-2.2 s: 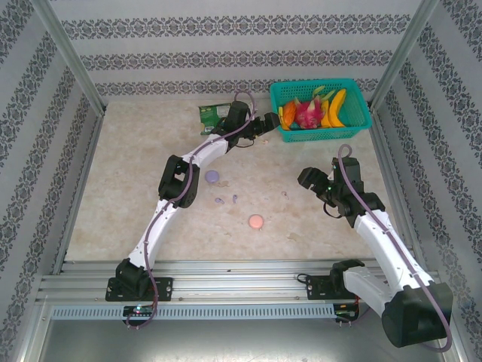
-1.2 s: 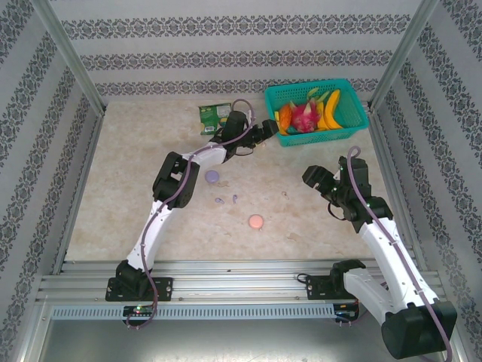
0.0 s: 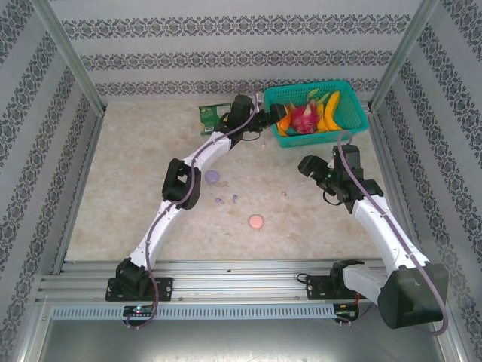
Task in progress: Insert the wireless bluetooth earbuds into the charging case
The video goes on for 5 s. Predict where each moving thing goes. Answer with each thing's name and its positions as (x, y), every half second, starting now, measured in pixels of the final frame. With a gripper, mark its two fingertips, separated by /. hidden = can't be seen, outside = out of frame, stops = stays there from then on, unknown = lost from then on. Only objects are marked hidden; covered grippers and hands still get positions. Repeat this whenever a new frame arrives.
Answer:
robot's left gripper: (272, 120)/(286, 112) (266, 126)/(281, 118) (245, 126)/(260, 125) (251, 149)/(261, 152) (255, 144)/(265, 147) (258, 142)/(265, 144) (259, 142)/(268, 144) (260, 143)/(267, 145) (264, 144)/(265, 144) (263, 149)/(263, 149) (268, 156)/(268, 156)
robot's right gripper: (304, 165)/(320, 178) (306, 167)/(324, 179) (307, 168)/(324, 180) (307, 169)/(324, 181) (306, 170)/(324, 182) (307, 171)/(325, 183) (309, 171)/(326, 183) (311, 167)/(328, 180) (313, 163)/(330, 175) stops

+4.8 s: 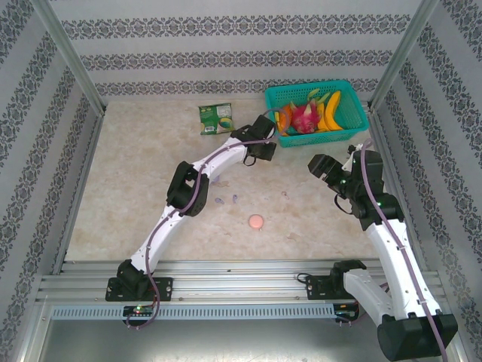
round pink charging case: (256, 222) (256, 222) (256, 222) (256, 222) (256, 222) (256, 222) (258, 221) (264, 219) stops
robot's left gripper: (266, 153)/(266, 153) (267, 163)/(267, 163) (266, 183)/(268, 184) (240, 168)/(265, 174) (196, 169)/(222, 167) (186, 174)/(210, 168) (187, 173)/(211, 167) (190, 172)/(213, 166) (194, 174)/(216, 167) (196, 175)/(219, 167) (197, 174)/(220, 167)
robot's right gripper: (313, 162)/(330, 174) (314, 162)/(331, 174) (313, 162)/(329, 174) (286, 199)/(303, 208) (254, 213)/(276, 216) (247, 219)/(269, 220) (250, 223)/(271, 222) (271, 218)/(293, 219) (272, 207)/(293, 216) (256, 203)/(276, 212) (239, 203)/(258, 208)

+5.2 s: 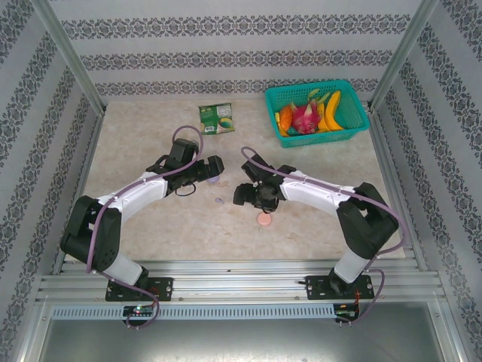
round pink charging case: (264, 219) (264, 219) hidden hidden hidden hidden (260, 164) (260, 156) stops
robot's left gripper: (198, 174)/(220, 167) (199, 172)/(221, 164) (200, 172)/(222, 164) (200, 173)/(222, 165) (198, 176)/(220, 168) (198, 179)/(219, 171) (208, 174)/(226, 167) (232, 164)/(244, 159) (248, 157)/(256, 154) (255, 156)/(262, 154) (256, 155)/(262, 154)
robot's right gripper: (240, 201)/(260, 206) (256, 210)/(278, 219) (256, 213)/(276, 224) (258, 217)/(273, 224) (258, 217)/(270, 222) (251, 200)/(263, 205) (256, 164)/(264, 172) (257, 149)/(263, 160) stops

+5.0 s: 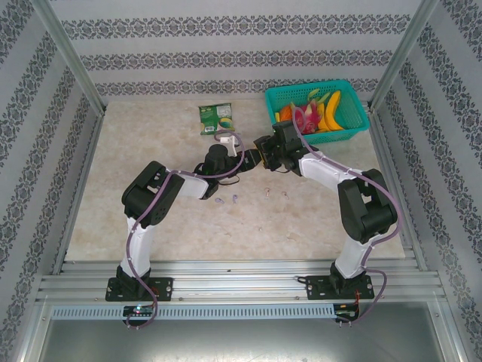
robot's right gripper: (257, 146)/(261, 157) (257, 147)/(261, 158) (259, 141)/(265, 160) (282, 144)/(293, 158) (269, 160)/(280, 166) (264, 155)/(275, 161) (267, 158)/(277, 165) (273, 154)/(281, 160) (272, 150)/(276, 154) (268, 153)/(272, 157) (267, 152)/(270, 155)

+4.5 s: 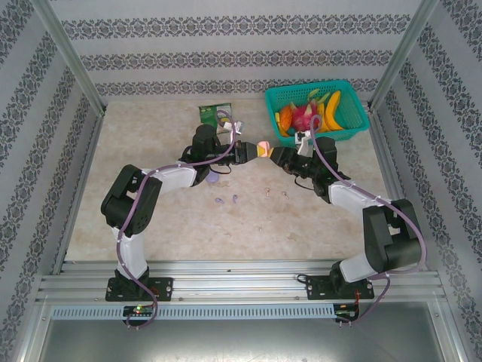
round pink charging case: (263, 149) (263, 148) (264, 146) (265, 144) (266, 142) (264, 148) (254, 160) (254, 161) (253, 162) stops
robot's left gripper: (262, 152)/(264, 152) (263, 152)/(264, 151) (263, 151)/(264, 151) (263, 151)/(267, 150) (257, 148)/(267, 148) (247, 139)/(257, 145) (245, 158)/(252, 162) (247, 164)/(252, 166) (249, 163)/(253, 165) (250, 167)/(252, 167) (250, 167)/(252, 168)
robot's right gripper: (268, 153)/(271, 157) (267, 152)/(270, 154) (268, 152)/(268, 152) (268, 151)/(268, 152) (270, 147)/(270, 147) (271, 150)/(271, 150) (261, 160)/(261, 160) (259, 161)/(259, 161) stops

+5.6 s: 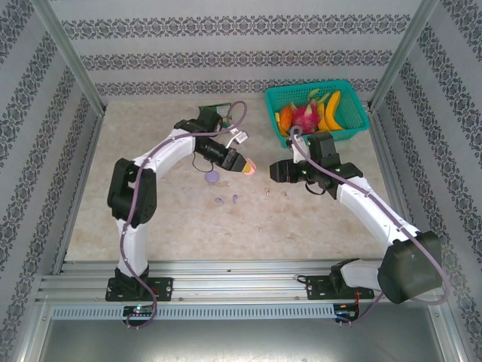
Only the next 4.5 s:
round pink charging case: (249, 167) (238, 163) (238, 159) (235, 150) (234, 149) (234, 149) (235, 149) (235, 150) (235, 151) (241, 154)
robot's left gripper: (246, 170)/(248, 170) (237, 166)/(240, 168) (238, 163)/(241, 165) (234, 154)/(237, 157) (234, 153)/(237, 157) (234, 152)/(237, 156) (234, 154)/(238, 157) (235, 154)/(238, 158) (235, 154)/(238, 158) (238, 158)/(241, 161)
robot's right gripper: (270, 170)/(282, 169) (272, 188)/(285, 191) (265, 190)/(278, 193) (265, 187)/(274, 189) (265, 191)/(273, 192) (263, 190)/(271, 191) (265, 190)/(271, 191) (266, 191)/(271, 191) (271, 188)/(275, 188) (275, 168)/(279, 169)

